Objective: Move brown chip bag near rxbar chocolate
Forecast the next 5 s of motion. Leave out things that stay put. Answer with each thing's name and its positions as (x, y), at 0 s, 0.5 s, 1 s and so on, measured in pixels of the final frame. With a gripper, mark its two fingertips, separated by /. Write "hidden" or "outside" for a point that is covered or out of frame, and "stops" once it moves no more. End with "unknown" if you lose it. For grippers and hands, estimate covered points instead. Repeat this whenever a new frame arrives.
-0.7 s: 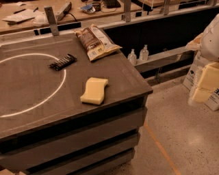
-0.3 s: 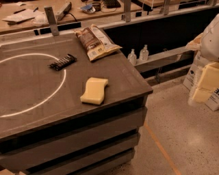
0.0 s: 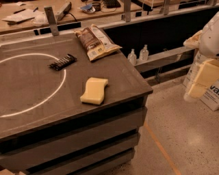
robot gripper: (188, 100)/(184, 44) (172, 83)/(177, 36) (157, 72)/(169, 33) (144, 65)/(160, 31) (130, 57)/(151, 29) (130, 57)/(150, 30) (124, 56)/(144, 30) (115, 55)/(134, 30) (107, 54)/(125, 29) (98, 53)/(114, 31) (92, 50)/(101, 36)

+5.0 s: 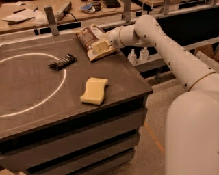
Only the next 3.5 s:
brown chip bag: (96, 43) (92, 43) (88, 43) (84, 45) (78, 48) (72, 52) (71, 56) (71, 58)
black rxbar chocolate bar: (63, 62) (63, 62) (63, 62) (62, 63) (59, 65) (57, 67) stops
robot gripper: (92, 50)/(101, 36) (89, 48)/(96, 37) (86, 45)/(91, 38) (82, 45)/(86, 40) (77, 48)/(81, 43) (72, 51)/(75, 46) (72, 53)/(74, 46) (81, 59)/(89, 39)

